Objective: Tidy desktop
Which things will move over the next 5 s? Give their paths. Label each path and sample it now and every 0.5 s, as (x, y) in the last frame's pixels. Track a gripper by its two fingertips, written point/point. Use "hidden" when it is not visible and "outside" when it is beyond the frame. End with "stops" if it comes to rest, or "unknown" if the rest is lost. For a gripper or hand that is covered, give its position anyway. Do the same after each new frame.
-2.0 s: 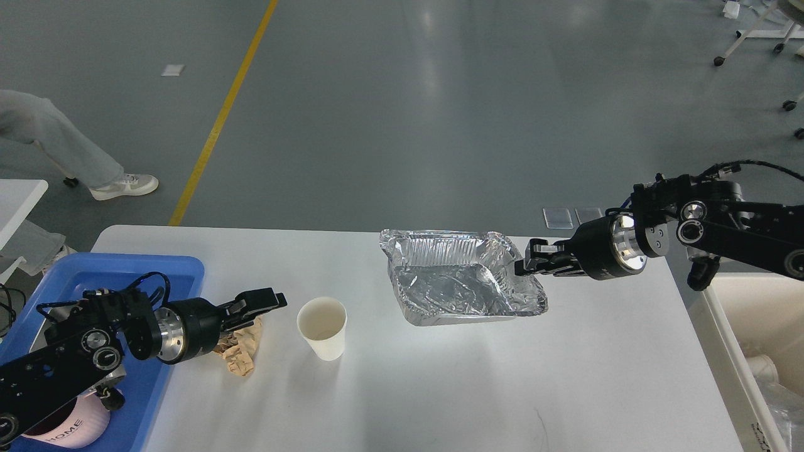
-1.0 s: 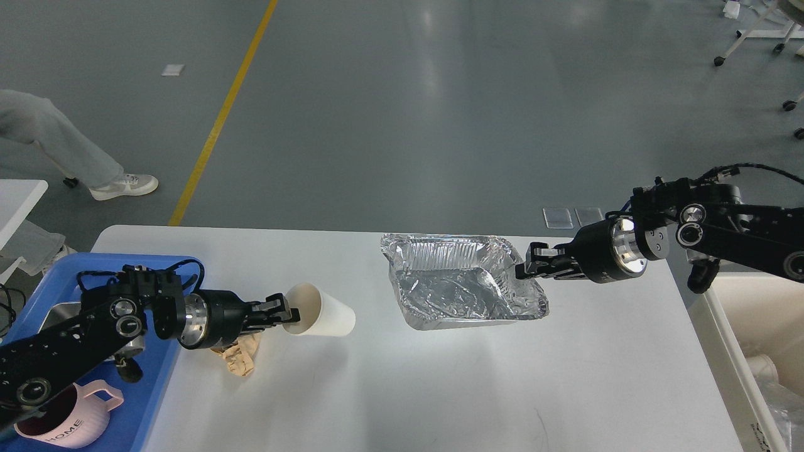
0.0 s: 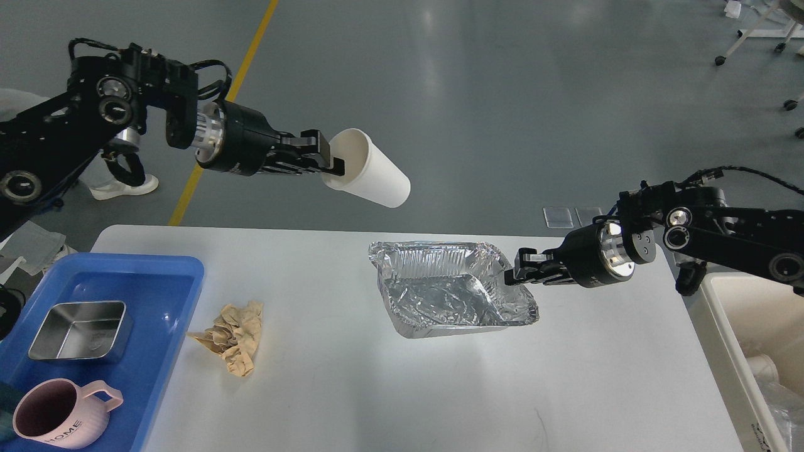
white paper cup: (366, 168) (450, 199) (473, 242) (474, 250) (477, 251) (484, 241) (478, 251) (482, 249) (492, 238) (497, 234) (499, 233)
aluminium foil tray: (452, 289) (452, 289) (450, 279) (451, 278) (453, 275) (455, 274) (454, 277) (454, 280) (455, 278) (458, 275) (459, 272)
robot's left gripper: (367, 162)/(366, 162) (435, 185)/(433, 184) (460, 224)/(457, 224) (467, 238)/(443, 231) (481, 235)/(436, 223) (488, 220)/(456, 214) (469, 236)/(462, 234) (499, 207)/(447, 199) (497, 149)/(444, 154) (429, 41)/(385, 73) (316, 137)/(286, 173)
robot's right gripper: (500, 277)/(500, 277) (502, 277)/(502, 277) (500, 263)/(500, 263) (501, 258)/(501, 258) (505, 257)/(505, 257) (505, 257)/(505, 257) (505, 258)/(505, 258) (505, 258)/(505, 258) (509, 257)/(509, 257) (510, 256)/(510, 256) (514, 253)/(514, 253)

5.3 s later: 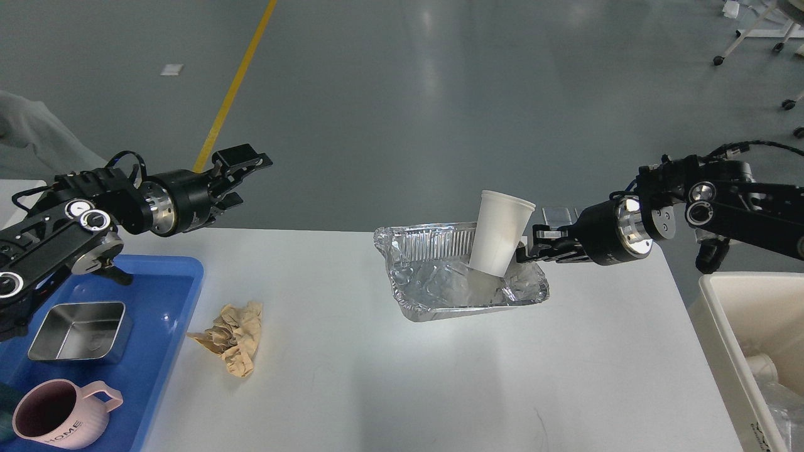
white paper cup: (500, 232) (500, 241) (498, 247) (498, 249) stops
aluminium foil tray: (460, 271) (461, 277) (461, 282) stops
robot's left gripper: (262, 158)/(236, 194) (163, 213)/(128, 246) (42, 271)/outside outside (29, 298)/outside (80, 264)/(45, 300) (179, 291)/(151, 324) (218, 300)/(194, 330) (233, 322)/(227, 329) (244, 336)/(244, 336) (210, 309)/(209, 310)
robot's right gripper: (513, 255)/(513, 255) (512, 261)/(512, 261) (513, 266)/(513, 266) stops

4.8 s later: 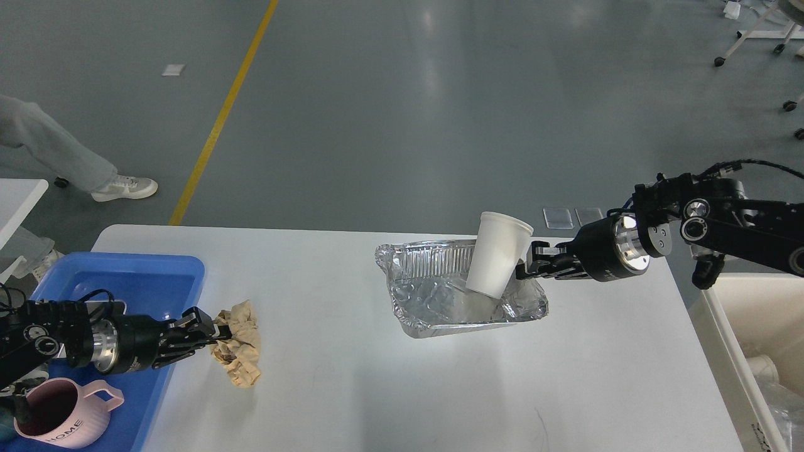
white paper cup: (499, 254) (500, 254) (497, 252) (493, 251) (485, 254) (478, 256) (480, 253) (478, 251) (468, 259) (457, 252) (478, 210)
aluminium foil tray: (460, 288) (461, 288) (458, 285) (454, 285) (449, 288) (445, 291) (447, 288) (444, 288) (443, 298) (446, 280) (459, 235)
crumpled brown paper: (237, 344) (195, 313) (95, 193) (58, 120) (194, 168) (333, 218) (378, 232) (405, 246) (418, 286) (413, 275) (429, 222)
robot's left gripper: (228, 329)/(228, 329) (175, 277)/(174, 277) (72, 159)/(71, 160) (50, 91)/(49, 93) (157, 173)/(156, 174) (324, 195)/(323, 196) (385, 213)/(383, 213) (414, 228)/(406, 230) (441, 215)/(410, 222) (442, 199)/(410, 210) (389, 116)/(364, 142)
robot's right gripper: (512, 271)/(512, 271) (512, 271)/(512, 271) (510, 269)/(510, 269) (505, 267)/(505, 267) (493, 268)/(493, 268) (495, 272)/(495, 272) (498, 267)/(498, 267) (496, 265)/(496, 265) (494, 264)/(494, 264) (494, 262)/(494, 262) (515, 223)/(515, 223)

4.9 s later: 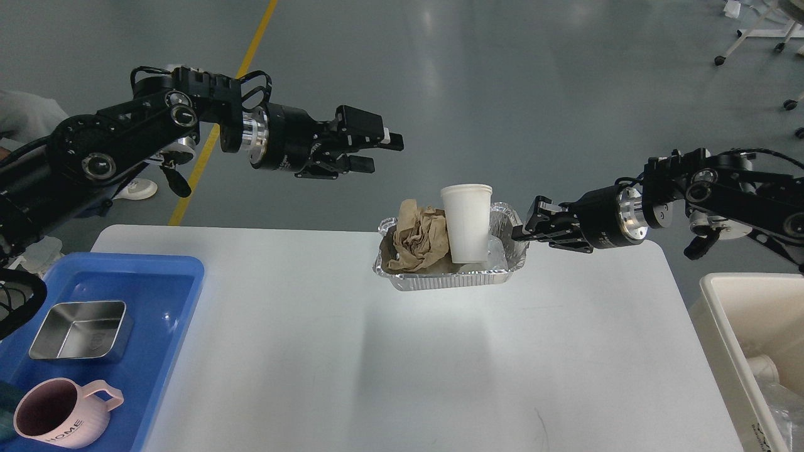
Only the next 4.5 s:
white paper cup: (467, 222) (540, 138) (684, 148) (785, 186) hidden hidden hidden hidden hidden hidden
aluminium foil tray: (451, 249) (509, 160) (623, 146) (737, 167) (784, 219) (793, 264) (801, 309) (796, 388) (794, 409) (794, 409)
crumpled brown paper: (420, 237) (488, 134) (621, 121) (748, 144) (792, 199) (796, 243) (801, 287) (781, 375) (775, 399) (775, 399)
robot's left gripper: (402, 136)/(375, 158) (302, 47)/(290, 85) (220, 27)/(223, 72) (202, 34)/(209, 80) (155, 40)/(173, 85) (134, 53)/(163, 98) (141, 63)/(173, 112) (143, 61)/(179, 109) (158, 59)/(198, 105) (163, 59)/(204, 105)
robot's right gripper: (509, 232)/(509, 232) (570, 165)/(570, 165) (688, 173)/(688, 173) outside outside outside outside outside outside (782, 137)/(739, 178)

